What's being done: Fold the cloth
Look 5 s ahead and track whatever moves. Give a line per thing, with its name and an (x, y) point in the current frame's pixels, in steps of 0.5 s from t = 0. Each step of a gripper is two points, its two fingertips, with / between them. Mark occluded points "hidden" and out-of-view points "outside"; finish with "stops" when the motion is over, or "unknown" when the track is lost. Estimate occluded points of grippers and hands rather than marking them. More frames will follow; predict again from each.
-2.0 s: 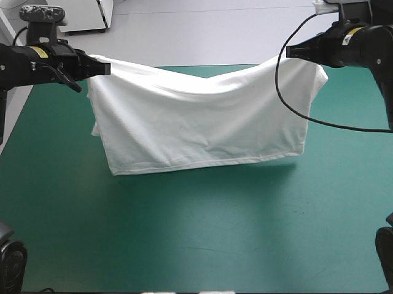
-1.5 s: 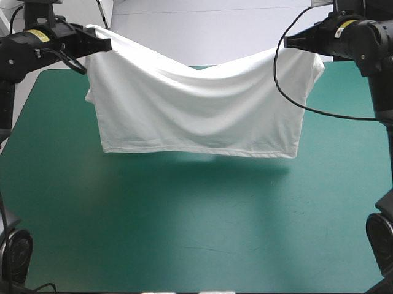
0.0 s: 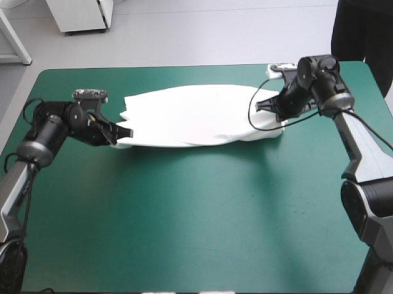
white T-shirt: (201, 116) (202, 159) (203, 184) (203, 185) (203, 185) (203, 185) (203, 185) (203, 185) (202, 185) (200, 185) (198, 184)
left gripper: (115, 142)/(118, 142) (107, 207)/(109, 209) (102, 244)/(105, 245) (95, 199)/(105, 208) (89, 171)/(104, 185) (86, 170)/(102, 185) (87, 169)/(102, 184) (87, 169)/(102, 183) stops
right gripper: (278, 121)/(281, 121) (293, 203)/(296, 203) (295, 232)/(299, 233) (296, 190)/(309, 197) (300, 162)/(314, 173) (304, 172)/(316, 179) (303, 191)/(317, 193) (302, 195)/(308, 195) (283, 193)/(290, 193) (260, 190)/(269, 191) (238, 187)/(251, 188)

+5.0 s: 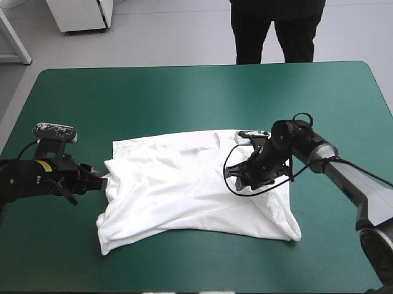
white T-shirt: (198, 184) (198, 184) (198, 184) (198, 184) (198, 184) (198, 184) (198, 184) (200, 184) (202, 174) (201, 159) (199, 149)
left gripper: (88, 167)/(104, 181) (88, 181)/(104, 195) (90, 221)/(106, 234) (98, 246)/(110, 254) (113, 244)/(118, 247) (116, 243)/(119, 245) (116, 243)/(119, 245) (125, 236)/(128, 238) (131, 200)/(134, 201) (132, 158)/(135, 159) (132, 130)/(137, 131)
right gripper: (237, 187)/(250, 189) (274, 183)/(289, 190) (293, 197)/(301, 213) (292, 198)/(300, 214) (291, 203)/(299, 217) (284, 220)/(295, 231) (282, 230)/(288, 235) (287, 227)/(290, 228) (287, 197)/(290, 197) (284, 158)/(287, 158) (281, 129)/(285, 130)

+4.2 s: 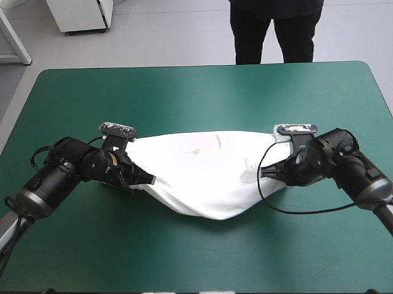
white T-shirt: (202, 168) (200, 155) (199, 149) stops
left gripper: (131, 181)/(134, 183) (132, 144)/(135, 146) (132, 129)/(138, 131) (131, 129)/(143, 131) (131, 128)/(147, 131) (156, 129)/(174, 133) (189, 133)/(205, 138) (195, 142)/(205, 146) (200, 146)/(206, 148) (203, 149)/(206, 151) (203, 149)/(206, 151)
right gripper: (286, 182)/(289, 183) (283, 144)/(286, 144) (279, 130)/(285, 130) (274, 130)/(283, 131) (268, 130)/(282, 132) (274, 125)/(292, 126) (283, 120)/(301, 121) (285, 125)/(303, 129) (279, 136)/(298, 142) (275, 144)/(293, 152) (273, 148)/(282, 151)

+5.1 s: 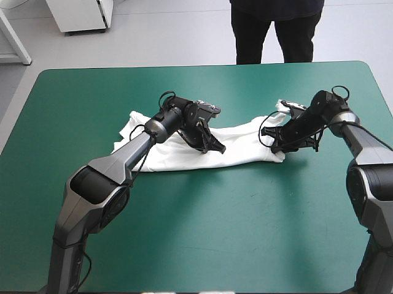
white T-shirt: (197, 146) (194, 144) (191, 139) (186, 135) (177, 136) (168, 142) (163, 146) (159, 146) stops
left gripper: (203, 149)/(206, 151) (203, 149)/(206, 151) (203, 149)/(206, 151) (199, 151)/(203, 153) (154, 175)/(158, 177) (96, 207)/(99, 210) (88, 214)/(90, 216) (101, 209)/(104, 211) (108, 206)/(111, 209) stops
right gripper: (273, 149)/(278, 151) (270, 134)/(274, 136) (259, 115)/(262, 116) (245, 108)/(248, 109) (222, 108)/(226, 109) (171, 126)/(174, 127) (156, 131)/(162, 132) (162, 128)/(172, 127) (171, 134)/(185, 133) (184, 149)/(199, 148) (195, 158)/(207, 158)

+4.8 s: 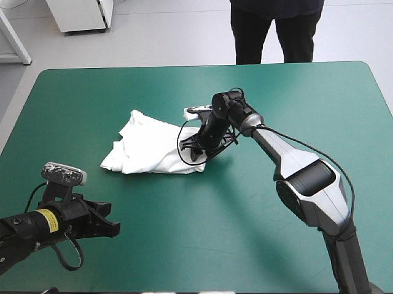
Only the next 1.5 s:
white T-shirt: (157, 146) (160, 147) (225, 144) (297, 143)
right gripper: (193, 159)/(208, 158) (200, 157)/(203, 157) (267, 154)/(270, 154) (343, 156)/(346, 156)

